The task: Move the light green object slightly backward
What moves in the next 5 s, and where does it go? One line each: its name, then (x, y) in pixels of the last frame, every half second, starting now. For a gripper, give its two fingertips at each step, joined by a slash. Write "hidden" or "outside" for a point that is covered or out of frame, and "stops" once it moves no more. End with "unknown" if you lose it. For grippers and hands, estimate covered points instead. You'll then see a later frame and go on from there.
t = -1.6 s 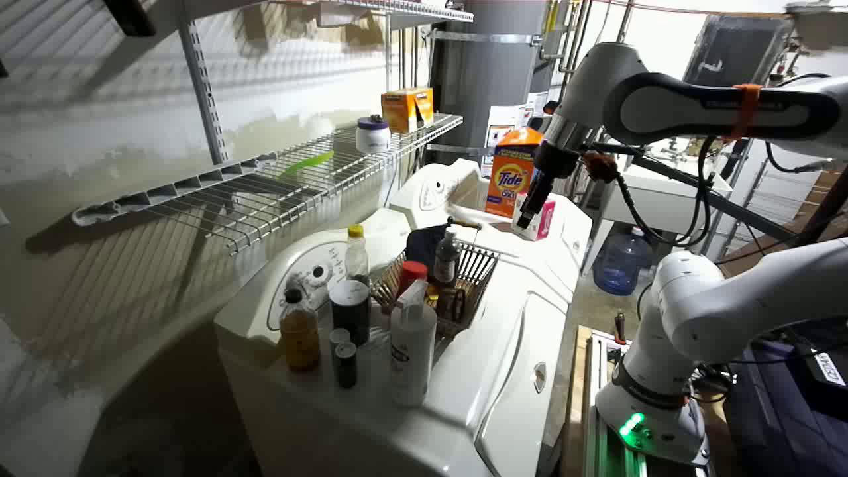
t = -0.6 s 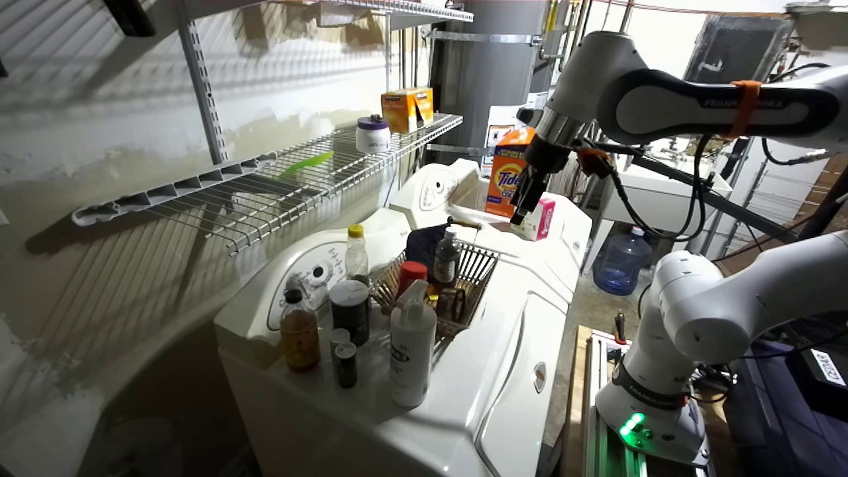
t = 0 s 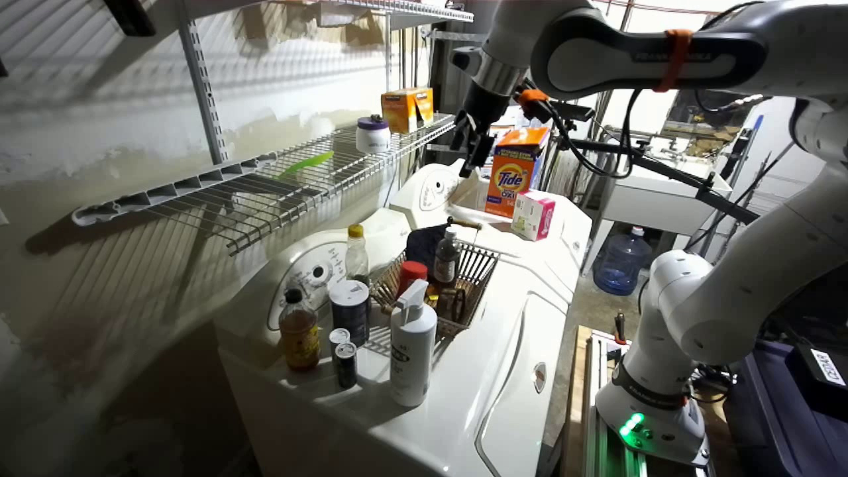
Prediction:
gripper: (455, 150)/(463, 176) (387, 128)/(403, 155) (386, 127)/(402, 154) (386, 128)/(402, 155) (378, 122)/(394, 150) (356, 129)/(376, 154) (338, 131)/(356, 154) (327, 138)/(342, 159) (326, 139)/(342, 160) (327, 140)/(337, 161) (324, 149)/(332, 169)

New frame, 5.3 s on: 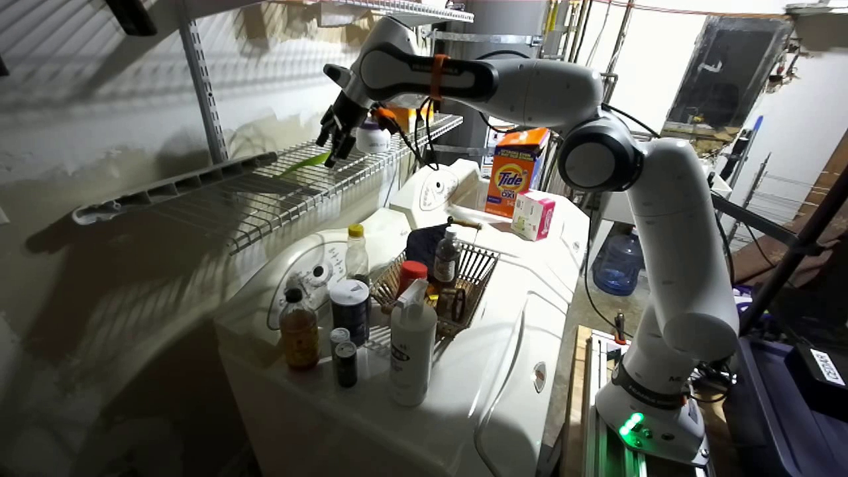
light green utensil: (309, 163) (309, 163) (309, 163) (308, 163) (307, 162) (306, 159) (307, 152) (308, 145) (313, 146) (318, 153) (322, 161)
gripper: (320, 147)/(328, 167) (317, 147)/(324, 167) (314, 156)/(318, 169) (314, 162)/(314, 164) (314, 162)/(314, 164) (314, 162)/(314, 164) (315, 150)/(316, 153) (317, 142)/(318, 144) (324, 146)/(325, 147) (326, 152)/(326, 153) (332, 165)/(332, 166)

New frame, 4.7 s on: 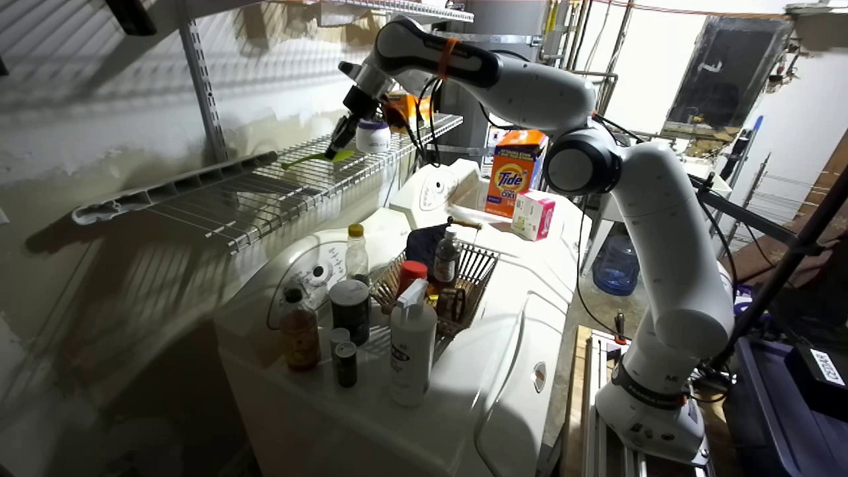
gripper: (329, 159)/(329, 160) (334, 168)/(334, 169) (335, 170)/(335, 171) (338, 166)/(338, 171) (336, 147)/(335, 158) (333, 128)/(331, 142) (340, 105)/(337, 119) (356, 110)/(353, 122) (374, 123)/(372, 134) (390, 139)/(390, 152) (394, 146)/(393, 162)

